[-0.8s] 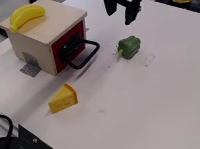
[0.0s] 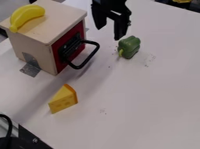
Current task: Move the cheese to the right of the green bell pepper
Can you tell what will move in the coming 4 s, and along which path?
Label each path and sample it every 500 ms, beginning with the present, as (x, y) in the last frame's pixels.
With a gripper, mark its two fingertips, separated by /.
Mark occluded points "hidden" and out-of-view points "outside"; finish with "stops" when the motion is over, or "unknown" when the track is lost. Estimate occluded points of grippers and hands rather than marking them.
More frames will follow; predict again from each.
yellow cheese wedge: (63, 99) (63, 99) (63, 99) (63, 98) (62, 96) (82, 76) (117, 58) (141, 53) (153, 55)
black robot gripper: (99, 28)/(117, 39) (62, 60)/(79, 75) (37, 89)/(52, 108) (48, 88)/(62, 103) (60, 86)/(71, 98) (77, 66)/(92, 78) (111, 50)/(126, 60) (135, 47)/(150, 56) (147, 50)/(161, 58)

